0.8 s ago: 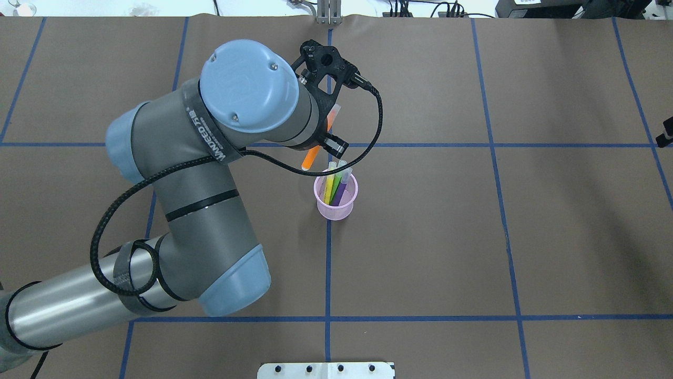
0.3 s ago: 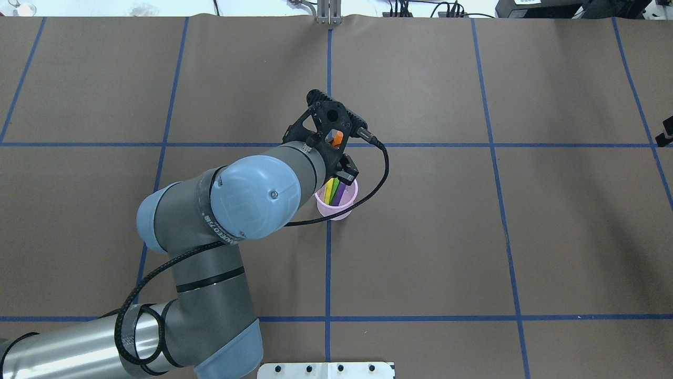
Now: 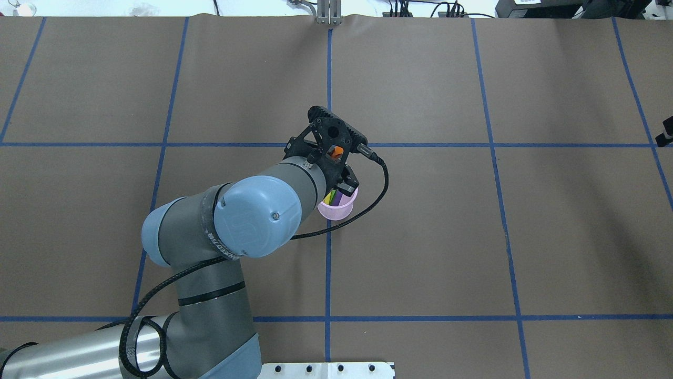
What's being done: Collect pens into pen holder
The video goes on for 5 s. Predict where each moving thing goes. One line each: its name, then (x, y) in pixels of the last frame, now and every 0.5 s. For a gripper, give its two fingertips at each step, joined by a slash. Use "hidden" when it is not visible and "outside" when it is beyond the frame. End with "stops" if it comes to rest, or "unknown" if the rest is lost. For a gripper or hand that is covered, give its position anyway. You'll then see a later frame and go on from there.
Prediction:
orange highlighter pen: (336, 157) (339, 169) (341, 173) (340, 186) stops
robot's left gripper: (334, 153)/(340, 157) (338, 164)/(344, 169) (339, 167)/(345, 171) (334, 164)/(351, 177) (308, 156)/(336, 177) (191, 140)/(221, 161) (45, 113)/(75, 122) outside outside outside outside
robot's right gripper: (661, 143)/outside (661, 143)/outside (661, 143)/outside (661, 143)/outside (661, 143)/outside (661, 142)/outside (659, 136)/outside (671, 129)/outside outside outside outside

